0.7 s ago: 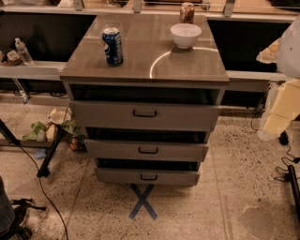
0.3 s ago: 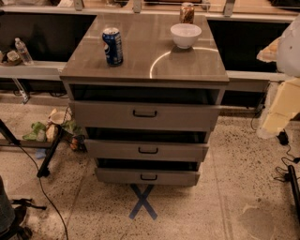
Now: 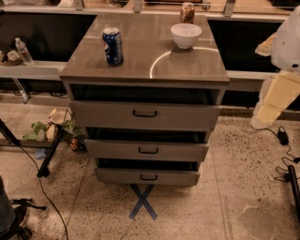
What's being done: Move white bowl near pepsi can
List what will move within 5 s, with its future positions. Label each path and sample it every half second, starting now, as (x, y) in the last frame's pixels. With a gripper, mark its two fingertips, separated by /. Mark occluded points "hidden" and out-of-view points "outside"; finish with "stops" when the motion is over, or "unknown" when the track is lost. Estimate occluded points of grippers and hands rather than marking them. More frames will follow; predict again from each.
robot gripper: (257, 125)/(257, 51) (239, 100)/(245, 42) (230, 88)/(240, 36) (223, 81)/(238, 31) (215, 73)/(234, 27) (206, 66)/(230, 23) (196, 59)/(221, 21) (185, 52)/(209, 19) (173, 45)/(197, 17) (169, 44)/(193, 19) (169, 45)/(190, 21)

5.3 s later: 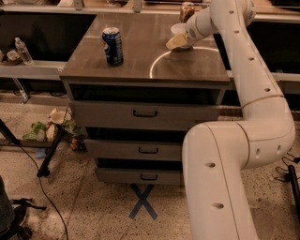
white bowl: (186, 36) (186, 35) (187, 35) (177, 35) (163, 36) (162, 38) (157, 40) (150, 43) (142, 45) (140, 48) (137, 51)
robot gripper: (168, 46)/(188, 23) (173, 43)/(187, 26) (177, 40)/(187, 29) (169, 39)/(180, 26) (160, 39)/(169, 26) (158, 40)/(167, 27) (153, 42)/(162, 29) (146, 45)/(155, 32) (139, 47)/(148, 34) (135, 53)/(145, 36) (131, 58)/(142, 38)

